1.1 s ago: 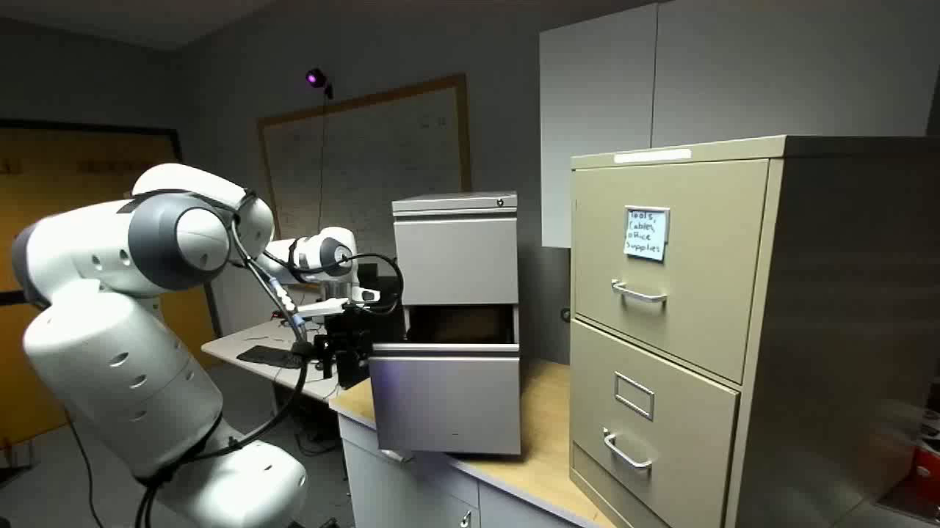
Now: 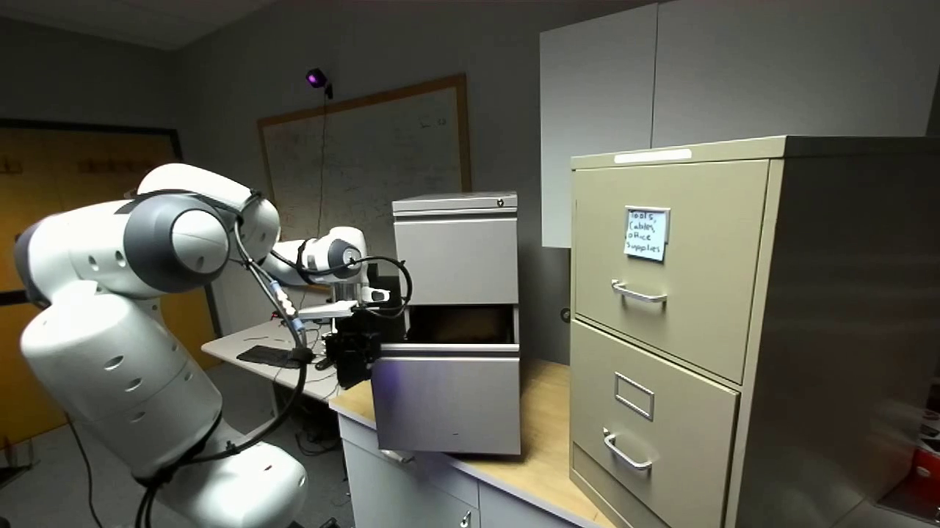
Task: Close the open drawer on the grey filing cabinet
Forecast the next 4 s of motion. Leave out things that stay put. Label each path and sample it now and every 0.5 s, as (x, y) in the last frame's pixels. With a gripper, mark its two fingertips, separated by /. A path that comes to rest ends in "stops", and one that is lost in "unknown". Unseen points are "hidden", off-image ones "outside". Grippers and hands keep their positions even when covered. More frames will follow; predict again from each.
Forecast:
grey filing cabinet drawer: (446, 390) (446, 390) (446, 390) (447, 389) (449, 384) (453, 373) (457, 365) (460, 357) (463, 352)
gripper: (369, 378)/(343, 378) (388, 389)/(380, 387) (410, 387)/(409, 387) (429, 380)/(429, 380) (444, 352)/(444, 352) (448, 338)/(448, 338) (444, 327)/(444, 327) (438, 317)/(438, 316) (435, 313)/(435, 313)

